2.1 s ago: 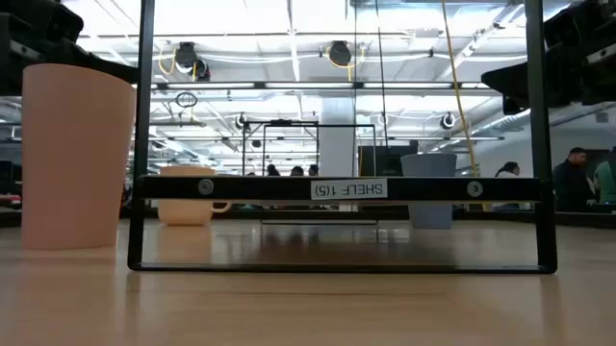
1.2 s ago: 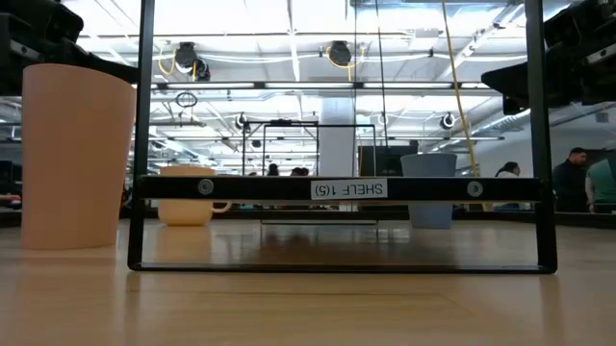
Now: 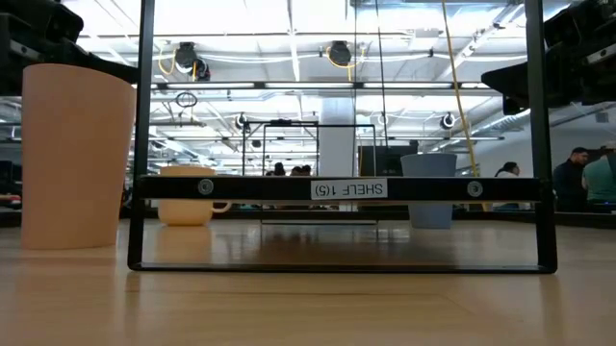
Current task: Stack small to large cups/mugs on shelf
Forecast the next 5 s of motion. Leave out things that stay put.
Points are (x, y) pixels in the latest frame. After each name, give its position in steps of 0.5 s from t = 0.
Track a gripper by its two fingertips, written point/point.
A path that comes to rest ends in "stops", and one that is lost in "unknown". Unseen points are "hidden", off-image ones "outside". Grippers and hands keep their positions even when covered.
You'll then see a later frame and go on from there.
robot's left gripper: (141, 75)/(139, 73) (141, 75)/(138, 73) (141, 74)/(138, 73) (141, 74)/(138, 73) (141, 74)/(139, 73) (141, 74)/(138, 73) (141, 75)/(138, 74) (146, 79)/(144, 78) outside outside outside
robot's right gripper: (485, 90)/(485, 90) (485, 90)/(485, 90) (485, 90)/(485, 90) (483, 55)/(483, 55) outside outside outside outside stops

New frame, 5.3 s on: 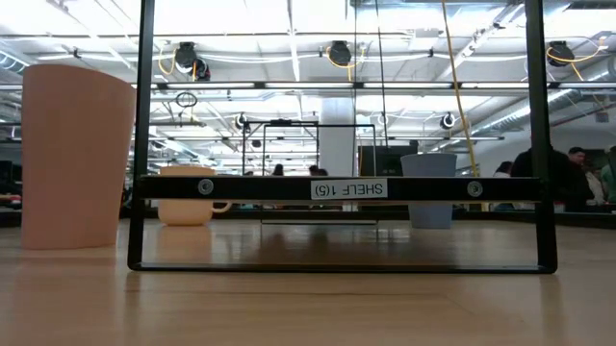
robot's left gripper: outside outside (222, 2)/outside outside outside outside stops

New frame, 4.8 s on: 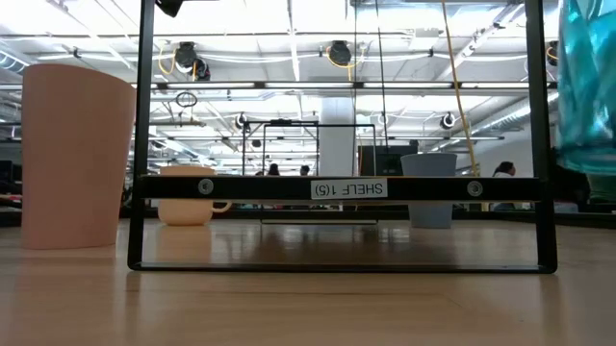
teal faceted translucent tumbler: (599, 77) (520, 31) (402, 4) (344, 0) (335, 0) (337, 0) hidden hidden hidden hidden hidden

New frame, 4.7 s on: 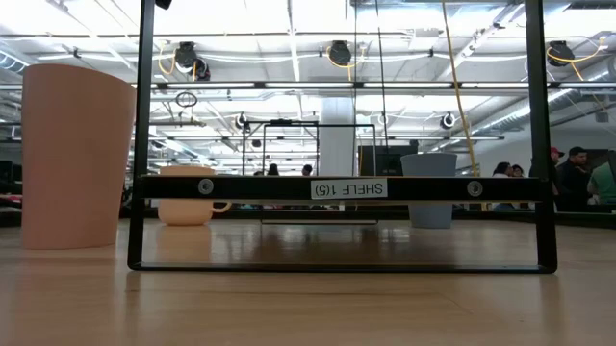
teal faceted translucent tumbler: hidden hidden (336, 0) (334, 0) hidden hidden (325, 25) (340, 82) (369, 122) (368, 130) (364, 133)
robot's right gripper: outside outside outside outside outside outside outside (358, 37)/(358, 37) (377, 77)/(377, 77) (375, 84)/(375, 84) (372, 87)/(372, 87)

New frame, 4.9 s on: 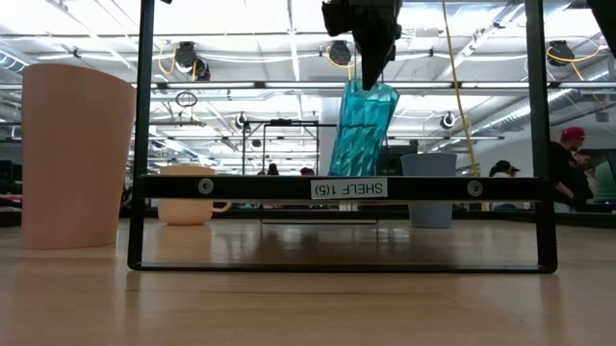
robot's right gripper: (372, 86)/(373, 86) (370, 89)/(370, 90) (370, 89)/(370, 90) (369, 89)/(370, 90) (369, 88)/(370, 90) (369, 87)/(370, 91) (368, 80)/(370, 85) (367, 29)/(370, 38) (362, 14)/(363, 26) (373, 103)/(374, 107) (376, 132)/(376, 132)

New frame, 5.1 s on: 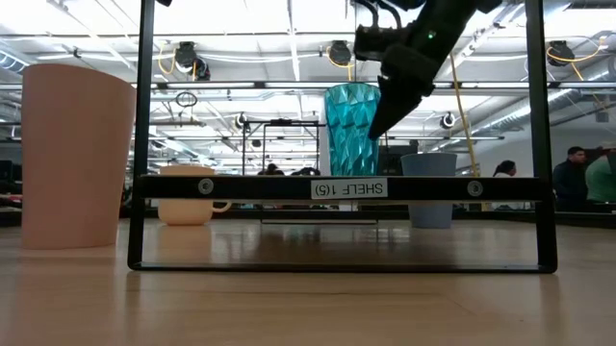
robot's left gripper: outside outside outside outside outside outside (232, 17)/(231, 15) (225, 9)/(224, 6) (200, 3)/(197, 1) outside outside
robot's right gripper: (375, 134)/(375, 134) (368, 135)/(368, 135) (367, 135)/(367, 135) (374, 115)/(374, 115) (409, 39)/(409, 39) (419, 44)/(419, 44) (433, 32)/(433, 32) (485, 9)/(485, 9) outside outside outside

